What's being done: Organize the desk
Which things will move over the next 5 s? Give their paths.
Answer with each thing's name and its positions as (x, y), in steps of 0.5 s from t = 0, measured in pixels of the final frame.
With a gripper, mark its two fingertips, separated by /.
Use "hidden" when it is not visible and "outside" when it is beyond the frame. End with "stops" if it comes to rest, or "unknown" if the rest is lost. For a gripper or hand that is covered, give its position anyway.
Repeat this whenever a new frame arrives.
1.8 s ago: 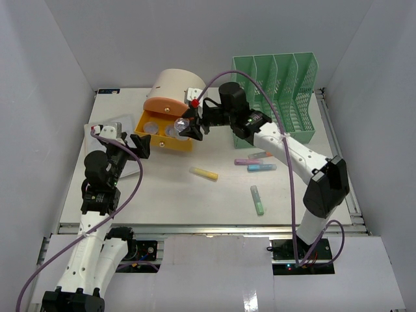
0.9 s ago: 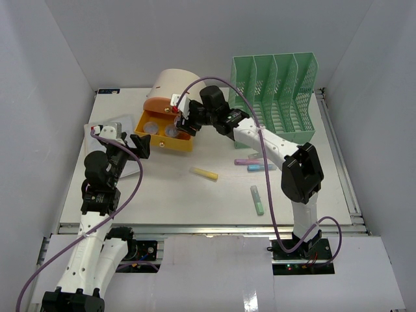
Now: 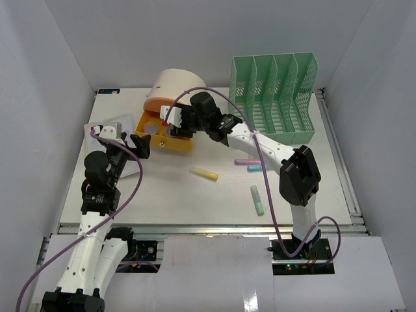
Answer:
clear jar of paper clips: hidden hidden hidden hidden hidden hidden hidden hidden (185, 132) (186, 126) (188, 120)
cream round drawer organizer: (175, 99) (175, 99) (176, 99) (176, 99) (176, 99) (176, 99) (176, 99) (176, 99) (176, 99) (178, 96) (180, 92)
yellow drawer: (165, 132) (165, 132) (167, 131) (167, 131) (167, 131) (167, 131) (167, 131) (167, 131) (167, 131) (169, 126) (171, 120)
robot's left gripper: (126, 132)/(149, 134) (126, 132)/(149, 134) (126, 132)/(149, 134) (127, 132)/(149, 134) (126, 132)/(149, 134) (126, 132)/(149, 134) (127, 132)/(150, 135) (154, 140)/(156, 141) (161, 161)/(161, 161) (164, 147)/(165, 146) (165, 138)/(167, 134)
robot's right gripper: (176, 128)/(178, 113) (176, 128)/(178, 113) (178, 128)/(179, 112) (178, 126)/(179, 111) (181, 131)/(182, 116) (175, 135)/(175, 120) (172, 132)/(176, 111) (197, 128)/(198, 116) (235, 163)/(235, 160) (237, 157)/(238, 153) (239, 157)/(239, 152)

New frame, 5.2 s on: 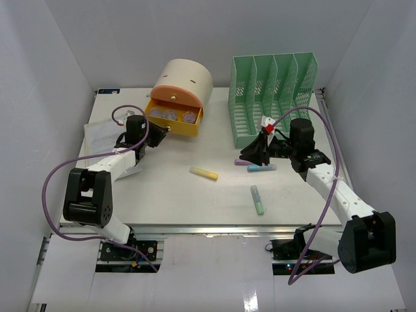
clear jar of paper clips: (188, 118) (192, 112) (196, 105) hidden hidden hidden hidden hidden hidden hidden hidden
cream round drawer organizer: (181, 90) (183, 88) (186, 85) (188, 83) (189, 82) (191, 80) stops
yellow drawer: (172, 118) (176, 113) (180, 107) (182, 103) (183, 99) (185, 96) stops
robot's left gripper: (165, 134)/(167, 129) (168, 125)/(173, 118) (170, 111)/(174, 106) (174, 105)/(177, 101) (176, 101)/(178, 96) (179, 98)/(181, 92) (176, 113)/(182, 103) (178, 113)/(184, 106) (183, 115)/(186, 109) (184, 109)/(187, 104) (186, 106)/(187, 104)
robot's right gripper: (239, 156)/(240, 152) (239, 156)/(240, 151) (240, 156)/(241, 150) (242, 154)/(243, 149) (243, 153)/(245, 148) (244, 152)/(246, 147) stops

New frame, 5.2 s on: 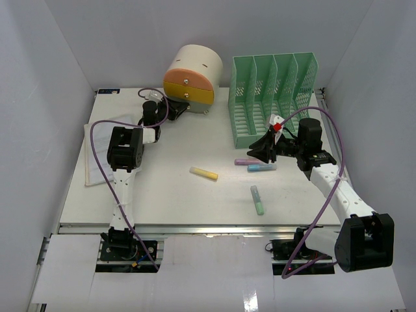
grey-green drawer: (189, 106) (185, 113) (183, 118) stops
robot's left gripper: (186, 106)/(188, 104) (182, 122)/(183, 119) (176, 132)/(181, 126) (152, 123)/(166, 117) (149, 162)/(163, 150) (152, 157)/(168, 155) (146, 156)/(164, 156) stops
robot's right gripper: (247, 152)/(248, 147) (247, 152)/(249, 146) (247, 153)/(249, 148) (247, 159)/(251, 151) (249, 162)/(256, 148) (259, 175)/(262, 159) (268, 181)/(268, 166) (267, 178)/(265, 163) (265, 174)/(261, 159) (265, 174)/(263, 163) (262, 177)/(261, 173)

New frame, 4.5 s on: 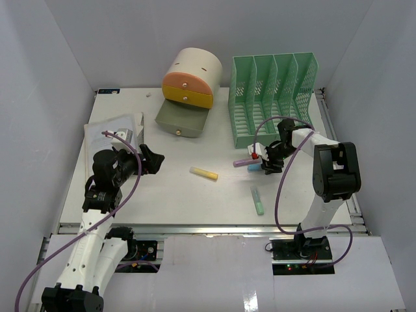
blue highlighter: (262, 166) (255, 172) (202, 123) (186, 112) (183, 116) stops
yellow highlighter: (204, 174) (204, 174) (204, 174) (204, 174) (204, 174) (204, 174) (205, 173) (202, 167) (189, 137) (180, 119) (180, 119)
robot's left gripper: (145, 155)/(163, 156) (147, 155)/(165, 156) (162, 167)/(175, 165) (173, 182)/(183, 173) (182, 188)/(193, 174) (198, 178)/(210, 165) (199, 178)/(208, 171) (200, 174)/(204, 172) (179, 131)/(183, 127) (182, 122)/(190, 110) (179, 117)/(191, 107)
robot's right gripper: (265, 174)/(263, 164) (260, 178)/(259, 174) (204, 133)/(205, 128) (187, 117)/(190, 113) (195, 134)/(203, 119) (239, 163)/(246, 148) (245, 158)/(252, 141) (251, 156)/(257, 140) (252, 157)/(259, 141) (254, 157)/(261, 141) (248, 171)/(254, 156)

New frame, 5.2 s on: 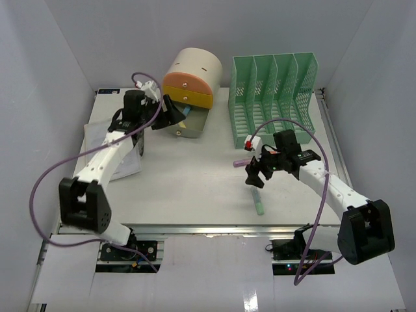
green highlighter: (257, 200) (257, 200) (262, 197) (231, 153) (199, 121) (180, 117) (176, 120) stops
robot's left gripper: (170, 121)/(184, 117) (158, 143)/(174, 146) (153, 141)/(170, 146) (152, 141)/(170, 147) (149, 141)/(168, 147) (155, 144)/(173, 151) (193, 161)/(203, 174) (236, 156)/(243, 172) (246, 154)/(252, 170) (245, 155)/(249, 167) (243, 162)/(245, 167)
robot's right gripper: (246, 182)/(253, 166) (253, 202)/(262, 187) (256, 198)/(259, 193) (236, 162)/(237, 157) (188, 117)/(189, 112) (183, 121)/(190, 105) (243, 151)/(246, 135) (273, 156)/(279, 145) (275, 154)/(282, 141) stops

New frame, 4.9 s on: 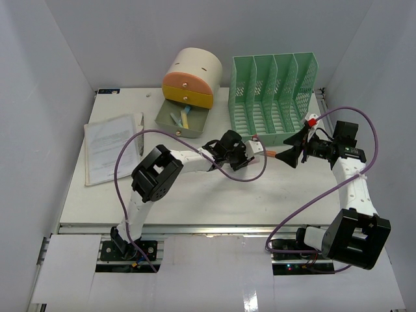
pink highlighter: (246, 163) (224, 147) (182, 113) (183, 119) (185, 126) stops
orange highlighter: (262, 153) (262, 152) (262, 152) (262, 152) (262, 152) hidden hidden hidden hidden (202, 123) (188, 116)
robot's left gripper: (245, 160)/(247, 164) (222, 146)/(226, 149) (180, 114)/(184, 112) (177, 117)/(188, 107) (172, 115)/(190, 115) (157, 130)/(176, 138) (155, 130)/(175, 139) (154, 131)/(174, 139) stops
robot's right gripper: (275, 154)/(283, 141) (275, 156)/(283, 144) (276, 155)/(284, 144) (275, 156)/(284, 144) (269, 171)/(275, 153) (265, 166)/(269, 148) (263, 161)/(267, 146) (263, 158)/(264, 153) (247, 167)/(248, 163) (200, 119)/(201, 114) (189, 121)/(197, 110)

